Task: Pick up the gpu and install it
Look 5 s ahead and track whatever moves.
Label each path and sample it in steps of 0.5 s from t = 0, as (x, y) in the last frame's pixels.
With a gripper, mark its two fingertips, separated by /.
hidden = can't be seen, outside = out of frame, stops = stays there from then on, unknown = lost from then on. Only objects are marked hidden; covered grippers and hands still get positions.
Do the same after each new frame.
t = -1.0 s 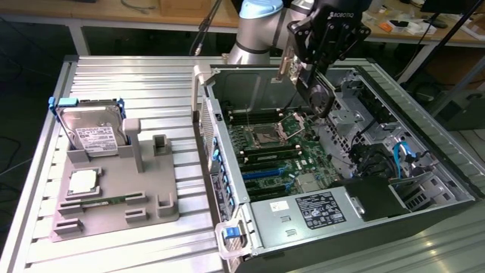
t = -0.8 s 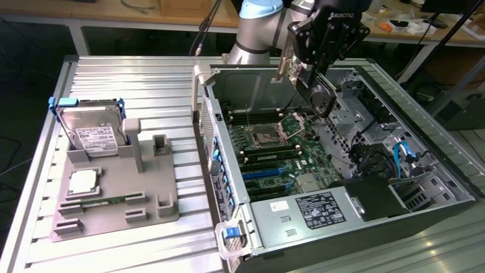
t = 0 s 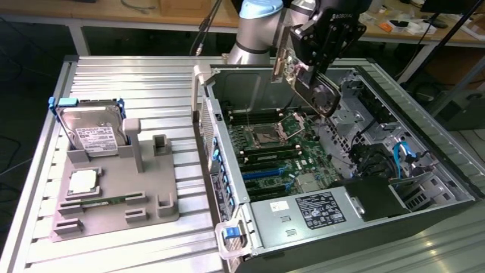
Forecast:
graphics card: (305, 83) (304, 82) (303, 81) (302, 80) (302, 80) (301, 81) (300, 82) (298, 84) (297, 86) (295, 88) (294, 90)
gripper: (316, 79)/(308, 81) (315, 78)/(309, 81) (314, 78)/(309, 81) (314, 78)/(309, 82) (313, 78)/(309, 82) (312, 78)/(309, 83) (311, 78)/(308, 84) (309, 79)/(308, 84) (308, 79)/(308, 85) (306, 81)/(307, 87) (305, 84)/(305, 89)

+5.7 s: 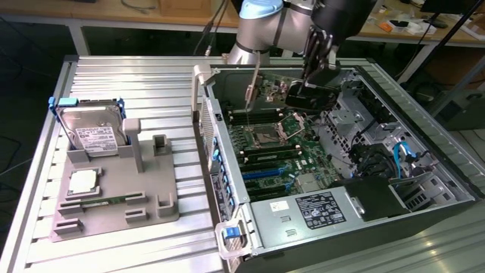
graphics card: (292, 93) (291, 96) (289, 99) (288, 102) (287, 105) (287, 111) (286, 116) (286, 121) (282, 134) (274, 150) (270, 157)
gripper: (303, 87)/(304, 93) (301, 89)/(303, 95) (300, 91)/(303, 97) (299, 93)/(302, 100) (298, 97)/(301, 103) (297, 102)/(301, 108) (298, 108)/(301, 115) (297, 112)/(301, 119) (298, 132)/(301, 139) (287, 146)/(289, 153) (277, 153)/(280, 159)

